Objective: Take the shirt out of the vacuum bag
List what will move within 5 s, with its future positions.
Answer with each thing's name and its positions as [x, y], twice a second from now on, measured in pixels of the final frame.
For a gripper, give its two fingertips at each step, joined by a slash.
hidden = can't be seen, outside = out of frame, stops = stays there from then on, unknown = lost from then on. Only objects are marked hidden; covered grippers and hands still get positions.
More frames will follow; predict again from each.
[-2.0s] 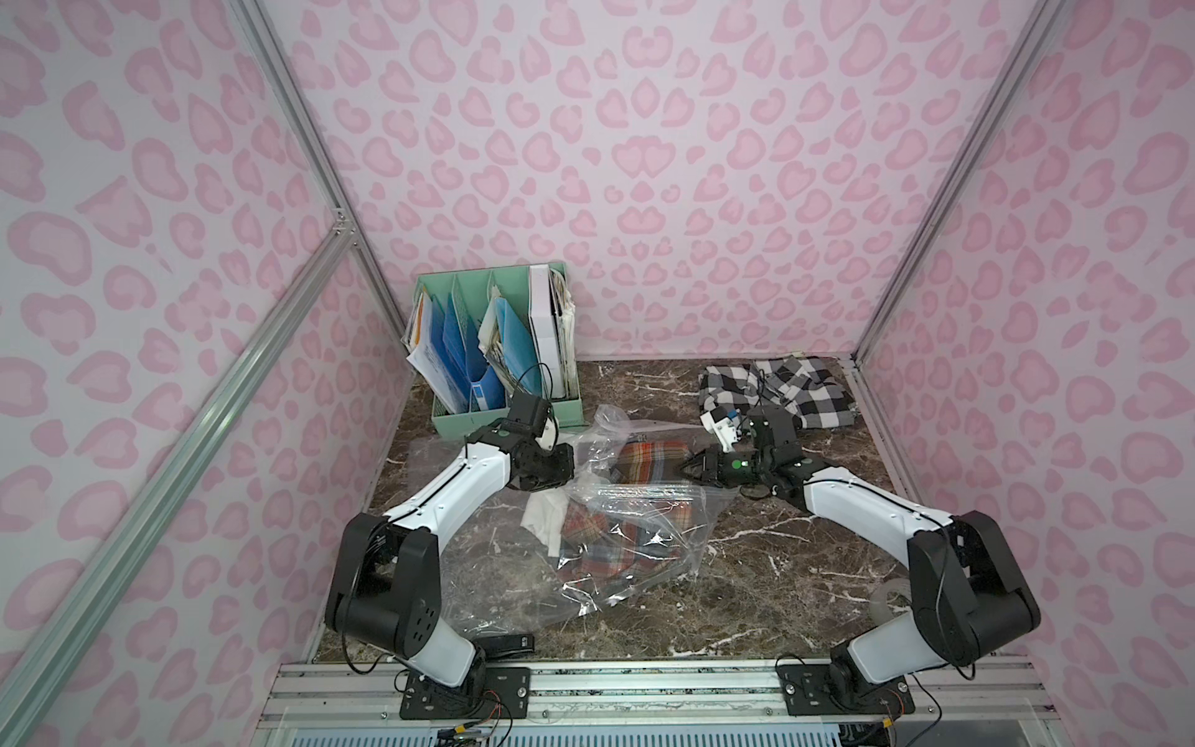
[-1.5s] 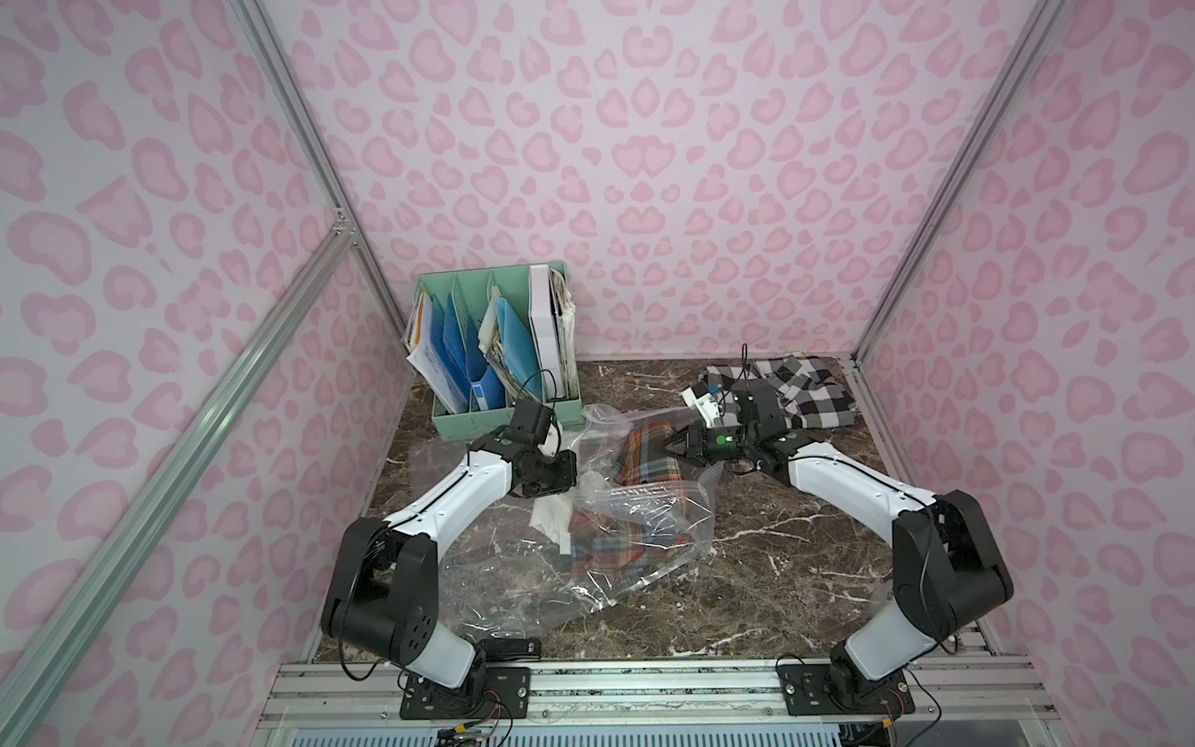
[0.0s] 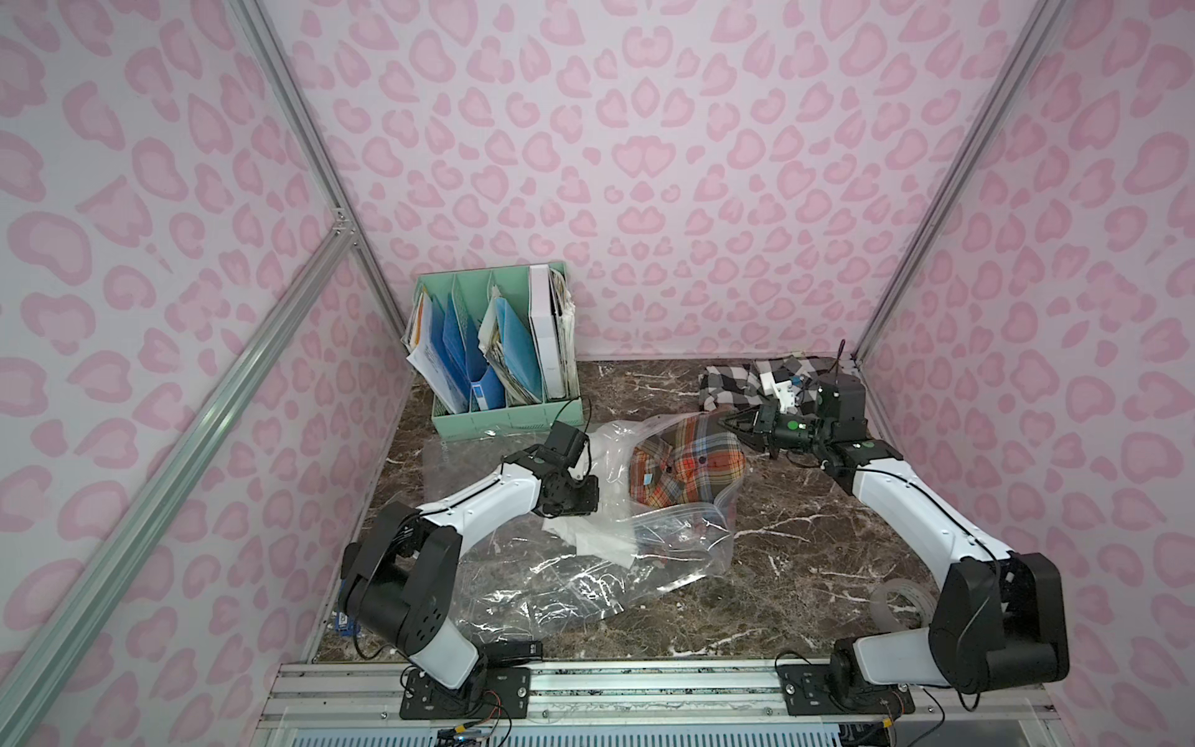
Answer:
clear vacuum bag: [566, 521] [566, 523] [574, 520] [588, 513] [583, 514] [583, 508] [584, 503] [577, 503] [568, 504] stops
red plaid shirt: [682, 476] [679, 489] [680, 499] [679, 509] [671, 517] [689, 503] [732, 483] [766, 485] [795, 495] stops
white shirt: [592, 506] [590, 508] [587, 506] [582, 506] [570, 513] [577, 498] [584, 487] [573, 490] [558, 492] [555, 501] [555, 504]
robot's left gripper: [588, 506]/[595, 505] [553, 479]/[599, 473] [544, 484]/[590, 469] [556, 500]/[589, 487] [575, 515]/[580, 514] [580, 505]/[581, 505] [578, 498]/[579, 497] [564, 497]/[565, 497] [550, 497]/[551, 497] [555, 508]/[556, 508] [556, 509]/[557, 508]
robot's right gripper: [718, 421]/[718, 423] [703, 483]/[704, 485] [719, 478]/[720, 480] [725, 502]/[726, 504] [702, 507]/[703, 508] [739, 475]/[740, 476] [797, 482]/[798, 484] [858, 504]/[859, 506] [854, 514]/[858, 525] [844, 497]/[861, 525] [813, 489]/[843, 512]

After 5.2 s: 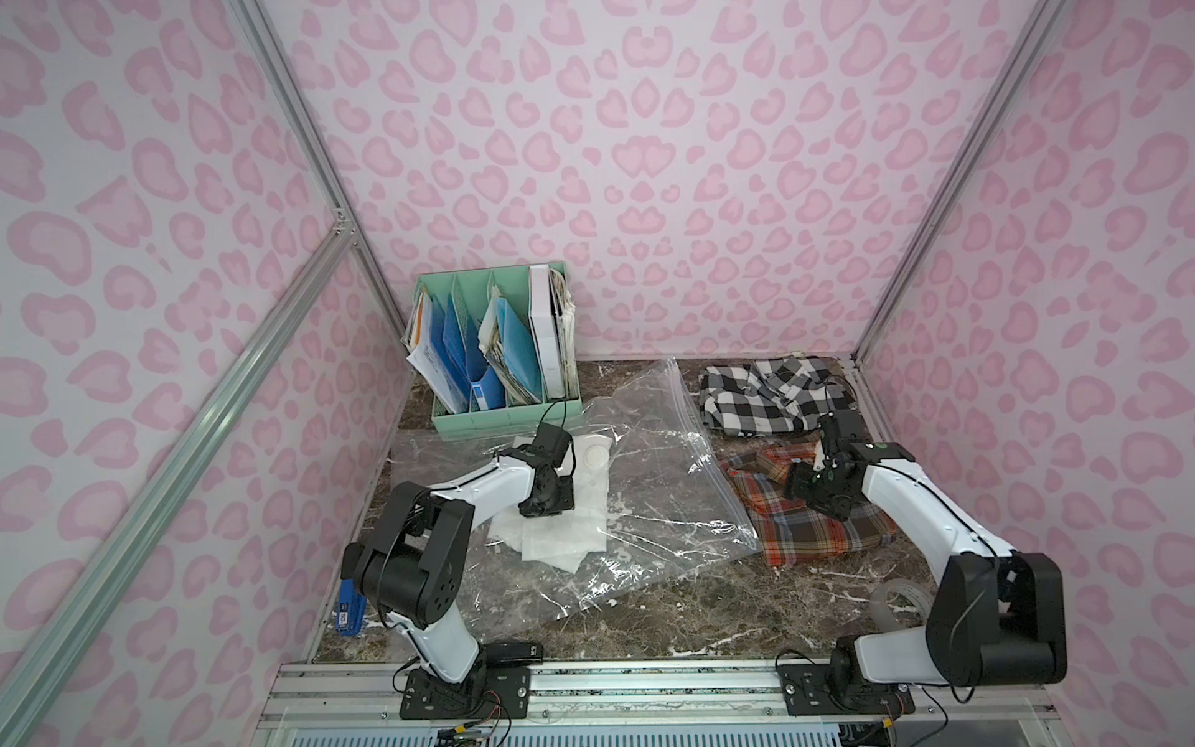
red plaid shirt: [803, 499] [800, 491] [794, 480] stops
robot's left gripper: [557, 508]/[558, 507] [556, 501]/[558, 501] [561, 485]/[567, 484] [616, 450]/[649, 446] [672, 440]/[716, 434] [669, 461]/[710, 462] [677, 468]/[683, 469] [685, 463]/[689, 463] [692, 460]/[693, 460] [693, 461]/[694, 461] [683, 475]/[684, 475]
robot's right gripper: [785, 494]/[818, 508] [775, 492]/[806, 502] [761, 471]/[789, 485] [719, 473]/[734, 481] [697, 482]/[708, 485] [696, 490]/[705, 490] [700, 489]/[708, 490] [660, 466]/[664, 470] [627, 465]/[635, 473] [605, 466]/[616, 475] [599, 469]/[600, 470]

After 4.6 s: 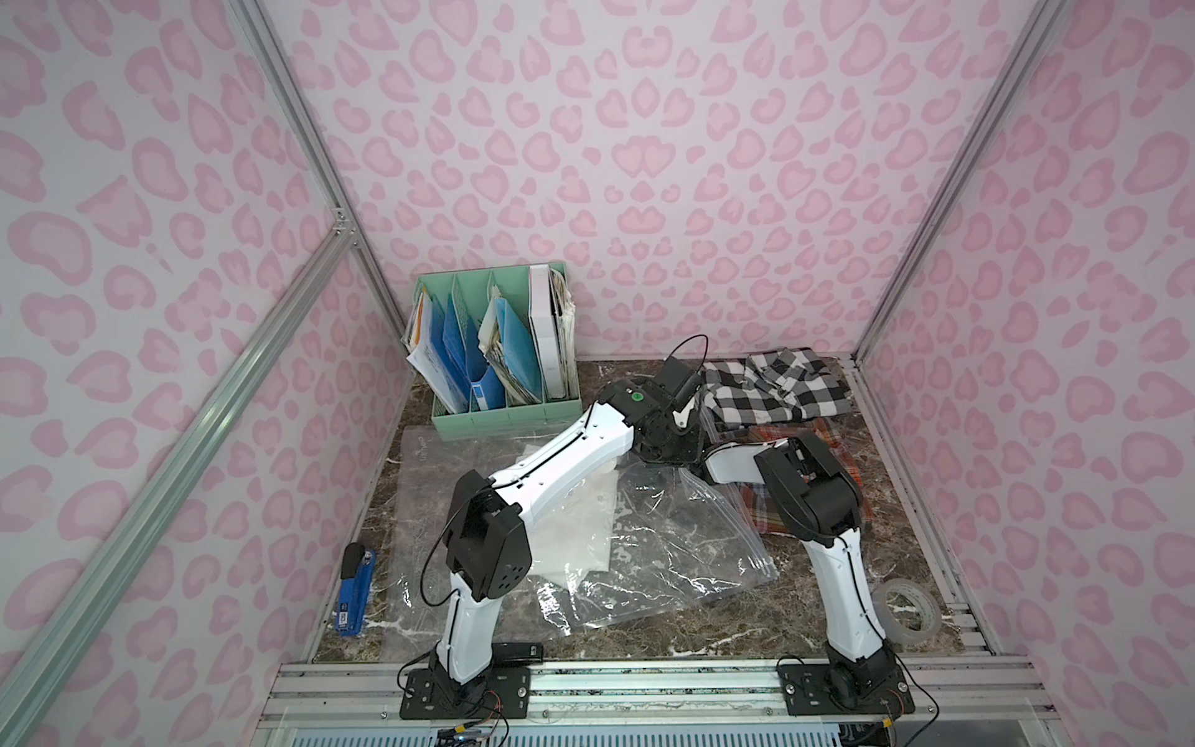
clear vacuum bag: [571, 517] [562, 519] [549, 518] [543, 520] [542, 522] [538, 528] [536, 529] [536, 529] [536, 523] stops
white shirt: [564, 514] [555, 514] [570, 533] [604, 531] [655, 512] [718, 477] [765, 464] [785, 473] stops
robot's left gripper: [692, 461]/[693, 462] [678, 475]/[679, 475] [639, 464]/[640, 464] [633, 475]/[634, 475] [624, 494]/[625, 494] [621, 500]/[623, 500] [618, 502]/[619, 502] [614, 504]/[615, 504] [604, 479]/[605, 479] [613, 447]/[614, 447] [604, 431]/[649, 430]
robot's right gripper: [603, 465]/[614, 474] [600, 471]/[601, 471] [624, 488]/[626, 489] [650, 490]/[652, 491] [700, 473]/[701, 474] [769, 449]/[770, 450] [826, 450]/[826, 452] [855, 474]/[856, 476] [857, 502]/[860, 511] [855, 494]/[871, 538] [846, 473]/[862, 516]

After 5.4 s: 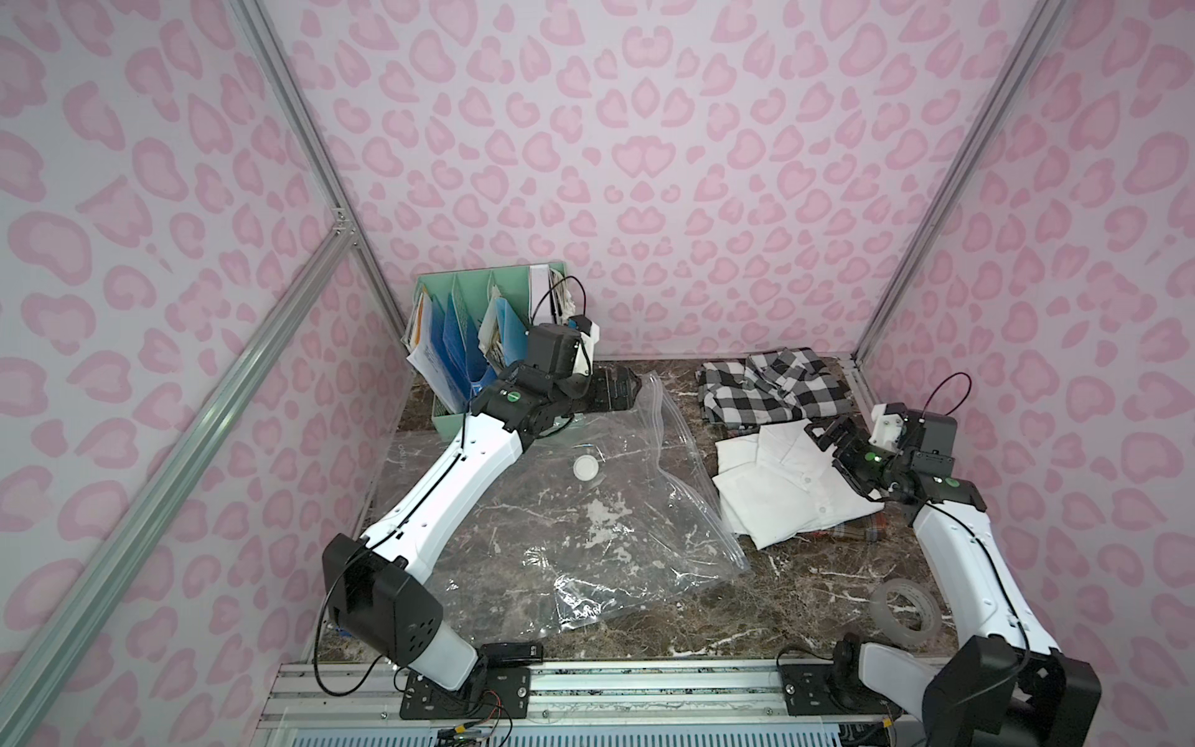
robot's left gripper: [596, 388]/[641, 384] [521, 423]/[564, 407] [497, 431]/[540, 414] [490, 431]/[534, 415] [465, 443]/[513, 431] [467, 465]/[514, 462] [476, 458]/[522, 460] stops
robot's right gripper: [806, 427]/[832, 459] [669, 434]/[697, 441] [642, 455]/[671, 465] [669, 438]/[700, 450] [807, 424]/[853, 440] [819, 458]/[870, 470] [801, 457]/[850, 464] [802, 453]/[852, 460] [802, 453]/[852, 460] [800, 461]/[849, 464] [802, 451]/[852, 457]

